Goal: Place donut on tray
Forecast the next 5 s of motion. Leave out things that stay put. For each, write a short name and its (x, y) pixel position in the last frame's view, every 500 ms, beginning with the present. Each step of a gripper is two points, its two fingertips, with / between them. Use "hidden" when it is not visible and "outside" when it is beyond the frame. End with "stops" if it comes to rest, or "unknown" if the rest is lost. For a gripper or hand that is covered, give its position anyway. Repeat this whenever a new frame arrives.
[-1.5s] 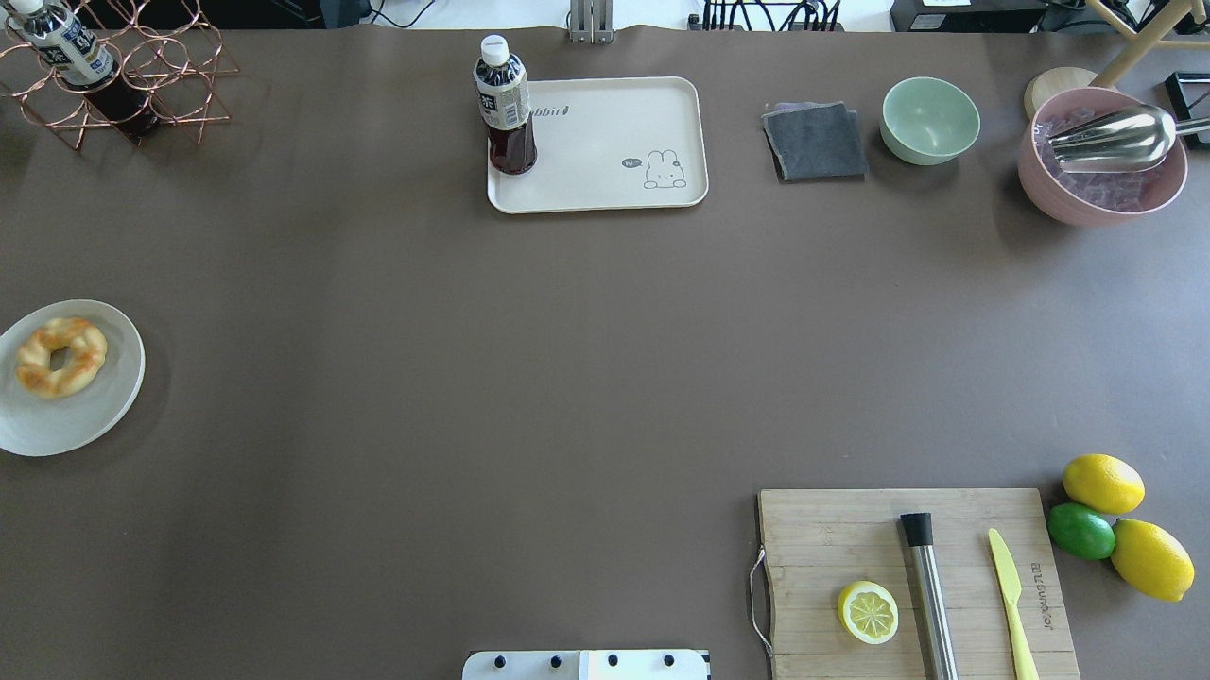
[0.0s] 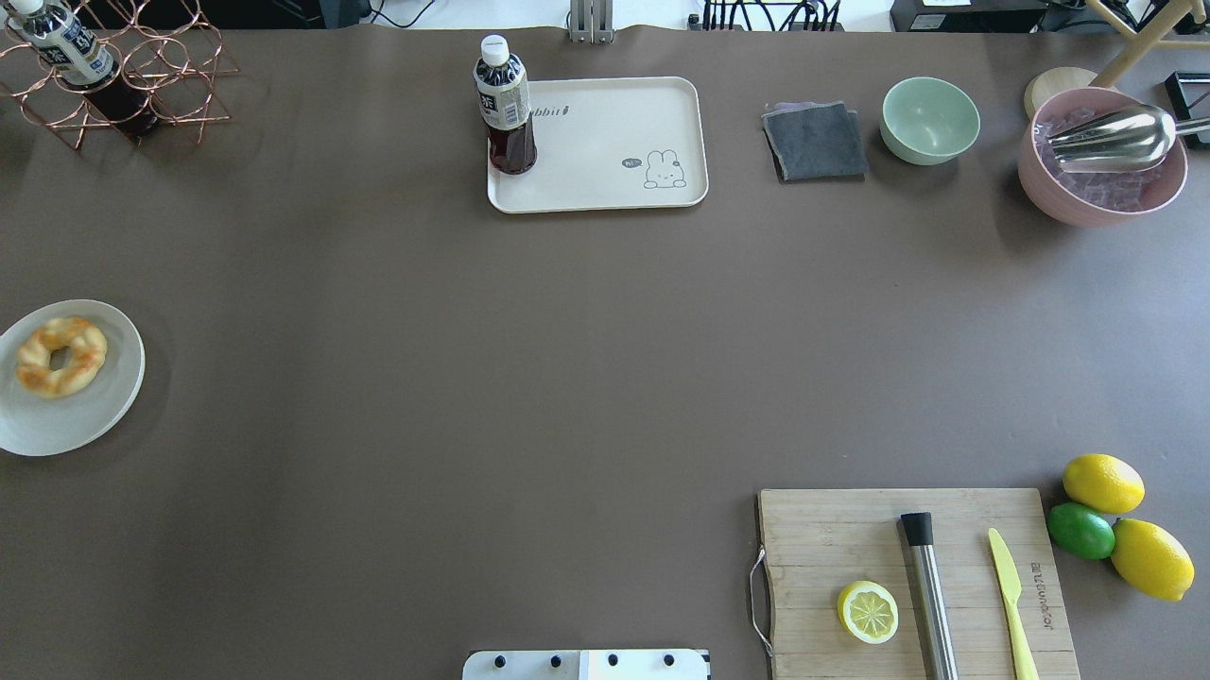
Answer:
round white plate: (62, 378) (62, 378) (62, 378) (62, 378) (62, 378) (62, 378) (62, 378) (76, 373) (115, 350) (179, 305) (278, 267)
golden twisted donut: (62, 357) (62, 357) (62, 357) (62, 357) (62, 357) (62, 357) (62, 357) (78, 359) (117, 341) (176, 298) (270, 261)
robot's left gripper: outside outside outside outside outside outside outside outside (44, 364)/(45, 363) (100, 311)/(101, 310) (182, 272)/(183, 271)

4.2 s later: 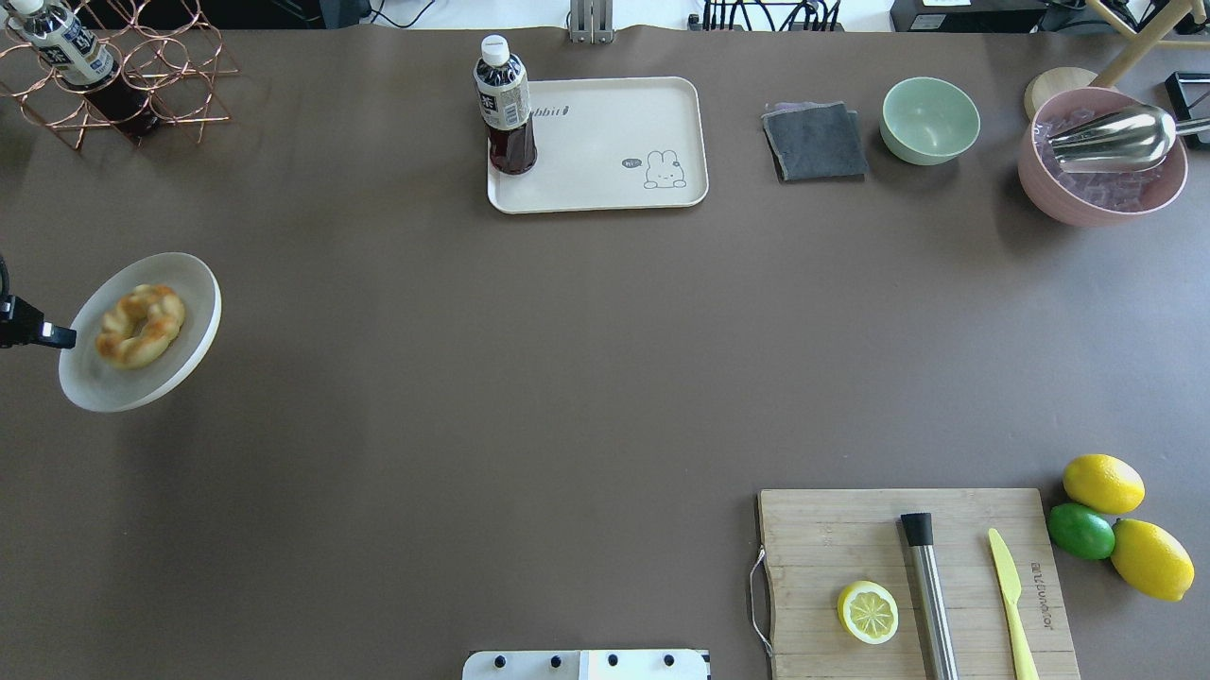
round white plate: (140, 332) (215, 279) (341, 257) (470, 237) (582, 232) (653, 263) stops
golden twisted donut: (140, 325) (210, 273) (329, 251) (452, 230) (559, 225) (627, 258) (630, 268) (624, 268) stops
robot's left gripper: (68, 342)/(69, 342) (136, 292)/(137, 292) (231, 244)/(232, 244) (380, 232)/(381, 232) (487, 241)/(488, 241) (554, 282)/(556, 281) stops
robot's right gripper: outside outside (1187, 154)/outside (1030, 132)/(1107, 138) (883, 150)/(955, 160) (724, 215)/(793, 228) (678, 236)/(748, 249) (701, 241)/(770, 252) (718, 245)/(775, 255) (721, 249)/(770, 257) (715, 248)/(762, 256)

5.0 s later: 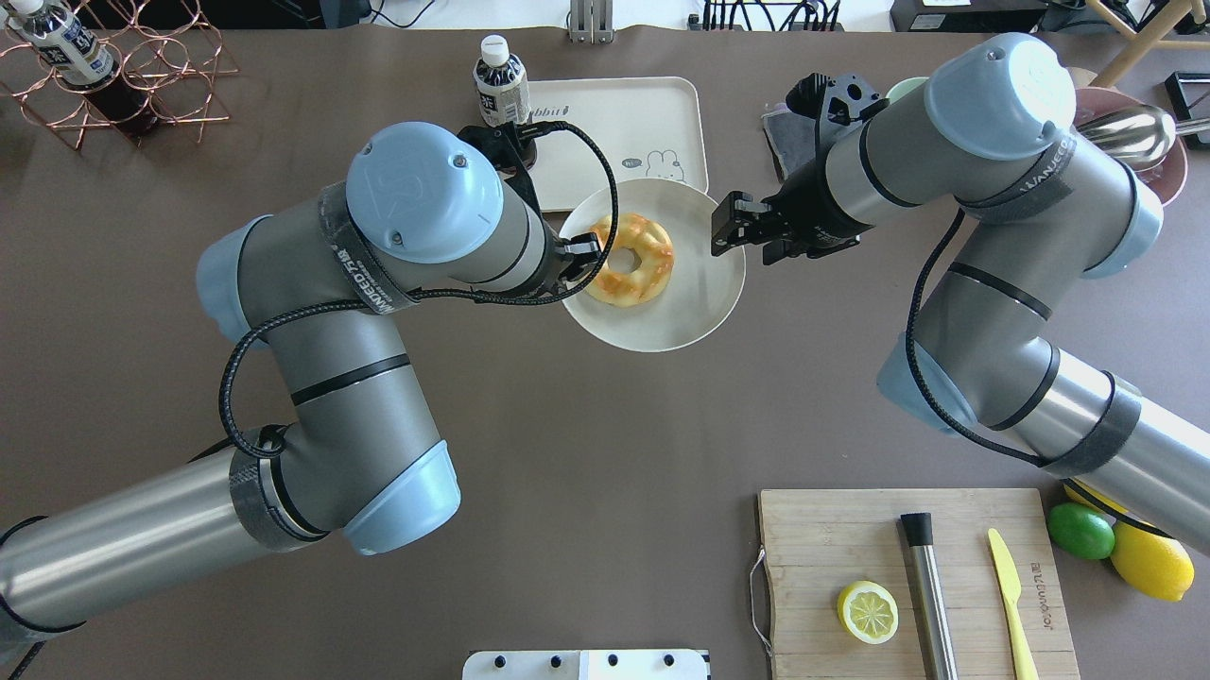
round white plate: (652, 266) (656, 261) (654, 259) (652, 254) (648, 253) (651, 251) (660, 236) (655, 184) (629, 116) (618, 104) (611, 118)
golden twisted donut: (626, 259) (629, 255) (628, 253) (626, 247) (617, 252) (614, 254) (624, 238) (625, 182) (602, 112) (592, 101) (587, 114)
robot's left gripper: (556, 285)/(558, 284) (559, 281)/(561, 281) (559, 281)/(560, 280) (557, 269)/(559, 269) (544, 269)/(569, 263) (513, 268)/(589, 253) (505, 260)/(583, 244) (486, 245)/(564, 229) (463, 221)/(541, 205) (444, 201)/(522, 186) (385, 186)/(463, 177)
robot's right gripper: (715, 248)/(762, 256) (713, 253)/(752, 260) (724, 258)/(736, 260) (724, 261)/(731, 262) (725, 258)/(730, 258) (725, 256)/(729, 257) (736, 246)/(740, 247) (727, 208)/(731, 210) (690, 141)/(694, 143) (672, 132)/(675, 134) (654, 144)/(666, 152)

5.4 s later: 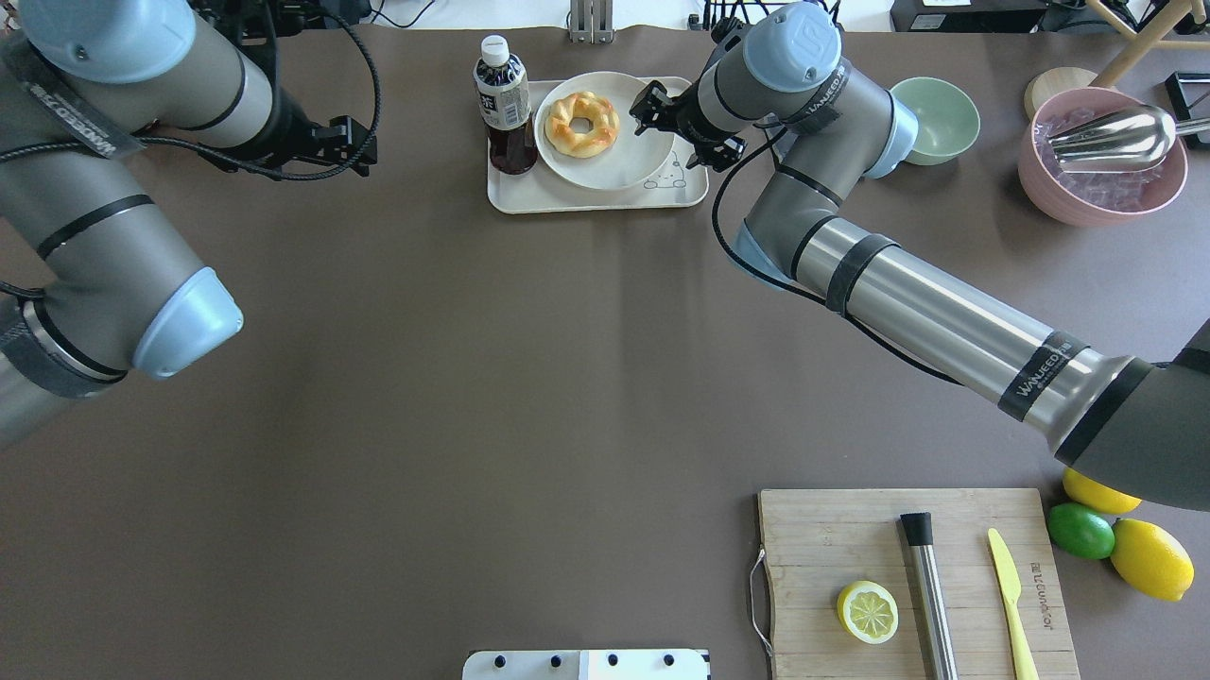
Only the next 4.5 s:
robot's left gripper: (278, 171)/(358, 168) (71, 152)/(158, 163) outside/(67, 203) outside outside outside outside outside outside outside
robot's right gripper: (643, 132)/(686, 159) (679, 113)/(734, 145) (816, 129)/(890, 147) (1113, 192)/(1208, 174) outside outside outside outside outside outside

